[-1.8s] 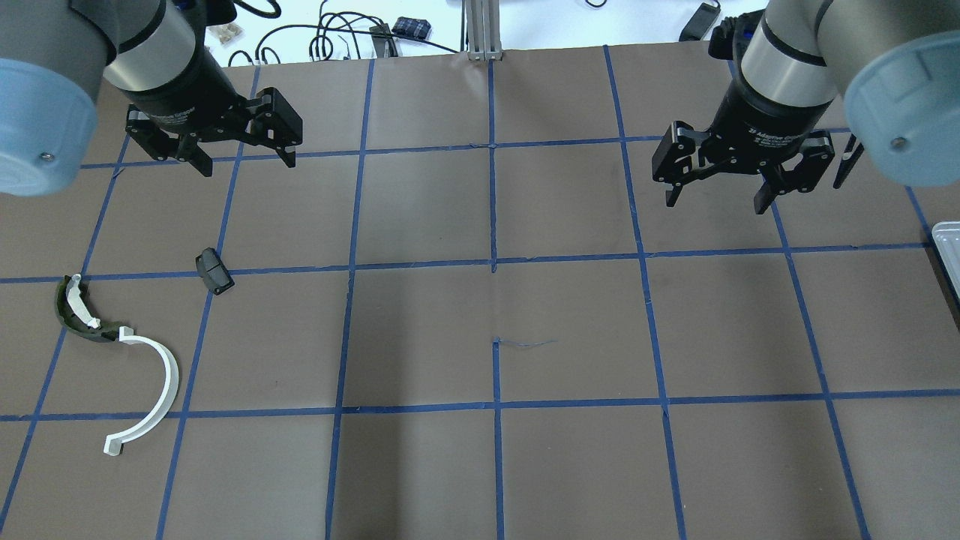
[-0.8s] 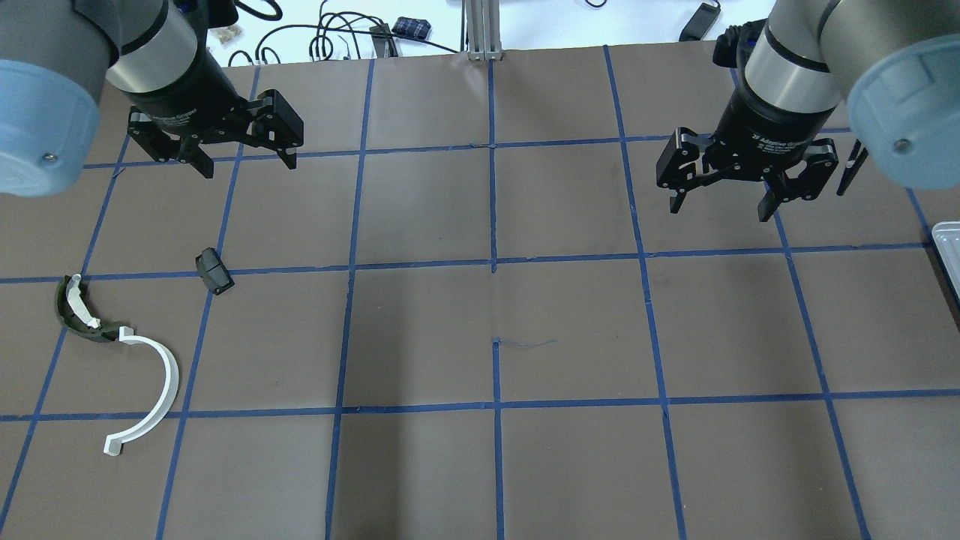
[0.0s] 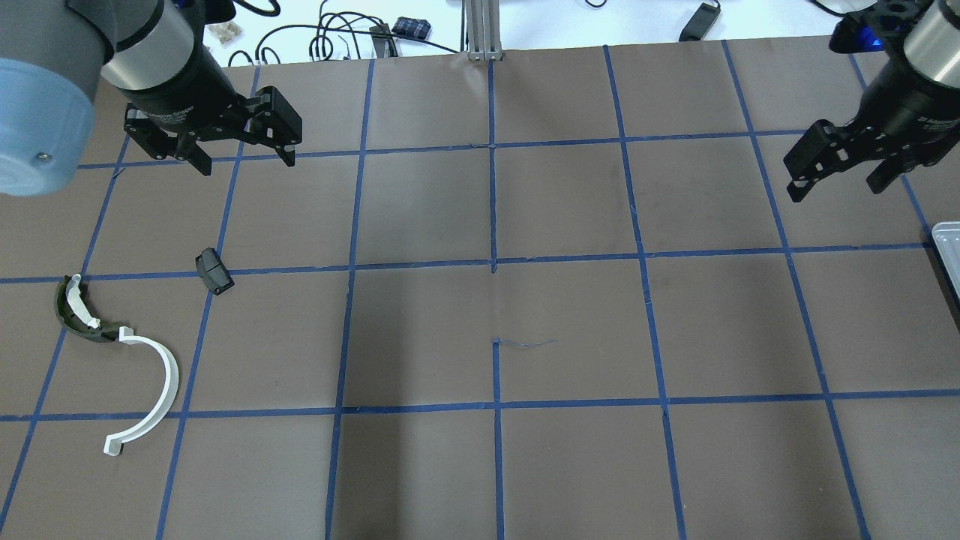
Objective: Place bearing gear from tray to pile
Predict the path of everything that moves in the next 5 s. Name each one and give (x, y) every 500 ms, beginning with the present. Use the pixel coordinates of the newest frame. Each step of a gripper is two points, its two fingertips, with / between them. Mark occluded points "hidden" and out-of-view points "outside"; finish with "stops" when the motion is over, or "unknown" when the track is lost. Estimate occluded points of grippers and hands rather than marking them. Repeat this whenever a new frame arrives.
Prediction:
robot's right gripper: (791, 196)/(866, 189) (880, 210)/(934, 185) outside outside outside outside outside outside outside outside (903, 211)/(900, 198)

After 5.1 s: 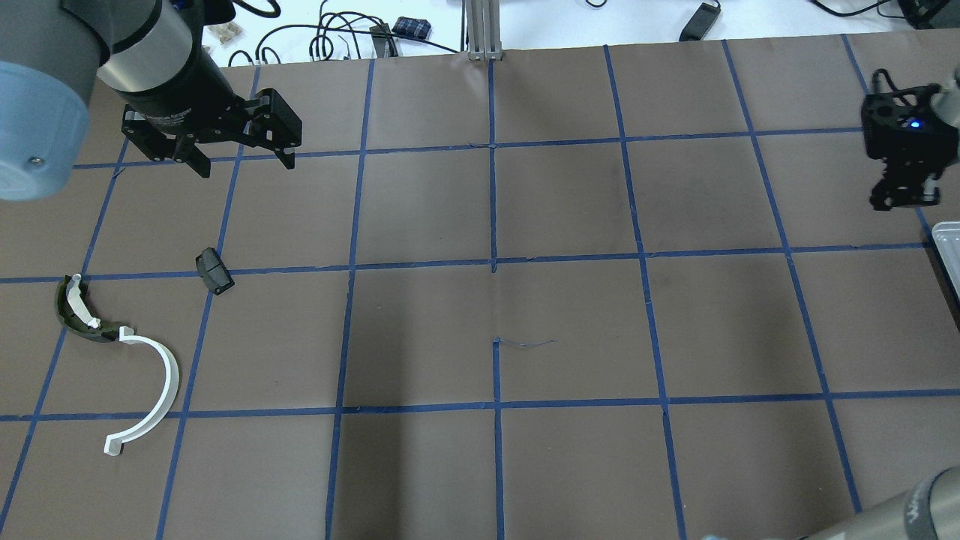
small black bearing gear: hidden (699, 199) (578, 224) hidden hidden (466, 301) hidden hidden hidden (466, 301) (466, 301)
robot's left gripper: (213, 171)/(289, 162) (217, 171)/(293, 163) (219, 173)/(295, 165) (219, 172)/(295, 165) (222, 179)/(297, 171) (238, 214)/(310, 208) (272, 284)/(337, 281) (327, 323)/(384, 319) (394, 318)/(448, 312) (420, 311)/(472, 305) (432, 300)/(484, 294)
robot's right gripper: (882, 207)/(880, 194) (707, 200)/(712, 189) (580, 234)/(589, 224) (503, 275)/(516, 268) (474, 304)/(487, 298) (460, 302)/(481, 295) (513, 234)/(568, 227) (668, 192)/(728, 199) (814, 187)/(879, 201) (948, 226)/outside outside

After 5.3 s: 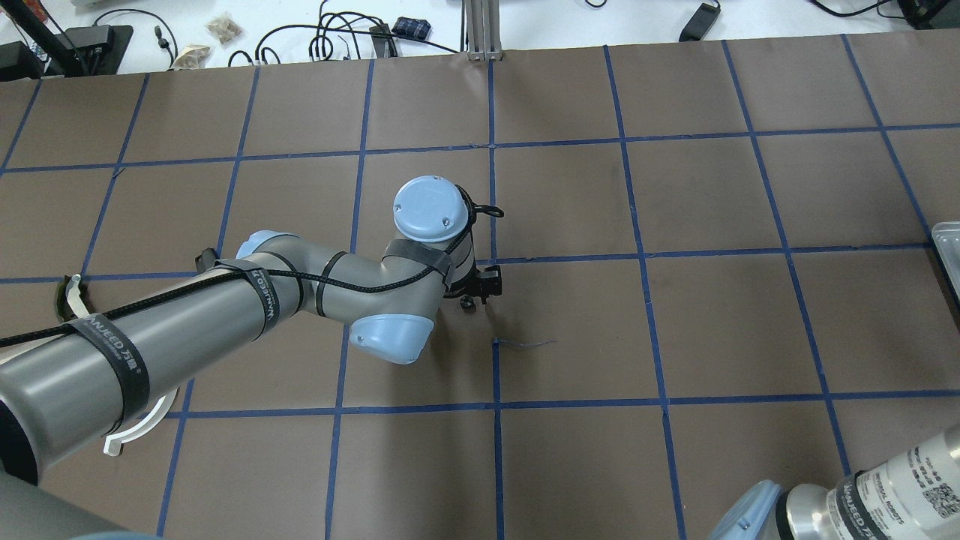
small black bearing gear: (466, 301) (466, 301) hidden hidden hidden hidden (175, 314) stops
small black bearing gear: hidden hidden hidden hidden hidden (845, 182) (707, 193) (583, 235) (508, 292) (496, 299) (483, 306)
robot's left gripper: (434, 302)/(485, 297) (453, 303)/(467, 302) (435, 289)/(449, 287) (322, 276)/(336, 275) (199, 288)/(212, 289) (166, 300)/(180, 302) (146, 289)/(193, 294) (187, 251)/(243, 254) (255, 179)/(323, 180) (263, 171)/(337, 174) (240, 188)/(317, 184)
robot's right gripper: outside outside outside outside outside (835, 177)/(852, 181) (699, 187)/(714, 193) (574, 230)/(588, 236) (499, 288)/(512, 295) (474, 306)/(487, 313) (479, 260)/(523, 283)

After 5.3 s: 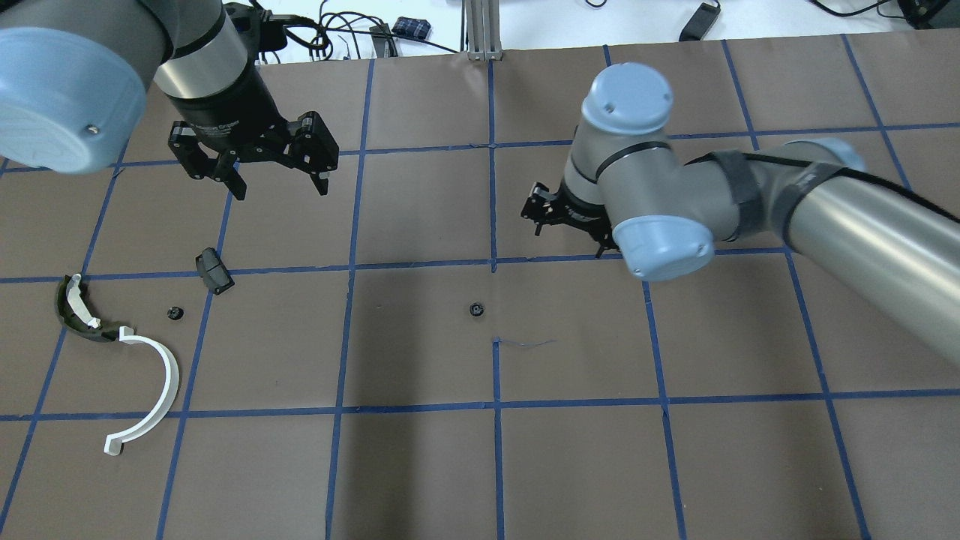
small black bearing gear: (475, 310) (475, 310) (475, 310) (475, 310) (475, 310) (455, 299) (398, 267) (366, 249) hidden hidden hidden
robot's left gripper: (248, 194)/(323, 188) (356, 234)/(418, 225) (436, 293)/(490, 285) (456, 316)/(508, 311) (471, 313)/(497, 311) (471, 300)/(485, 299) (437, 260)/(453, 259) (291, 247)/(306, 248) (178, 265)/(191, 266) (140, 290)/(152, 292) (139, 300)/(151, 302)
robot's right gripper: (540, 233)/(595, 254) (667, 224)/(736, 238) (722, 193)/(803, 204) (723, 188)/(807, 199) (702, 203)/(787, 211) (690, 202)/(774, 208) (690, 202)/(775, 207) (685, 203)/(768, 209) stops

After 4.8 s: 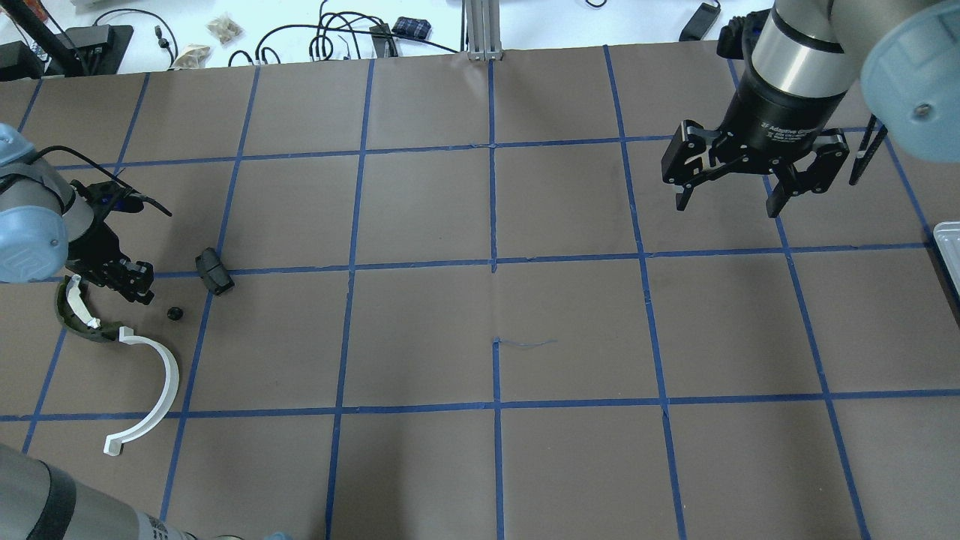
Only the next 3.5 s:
robot's left gripper: (138, 298)/(150, 300) (143, 303)/(155, 305) (132, 296)/(163, 300) (144, 241)/(199, 239) (215, 178)/(283, 166) (251, 169)/(325, 158) (255, 169)/(329, 158) (257, 180)/(330, 170)

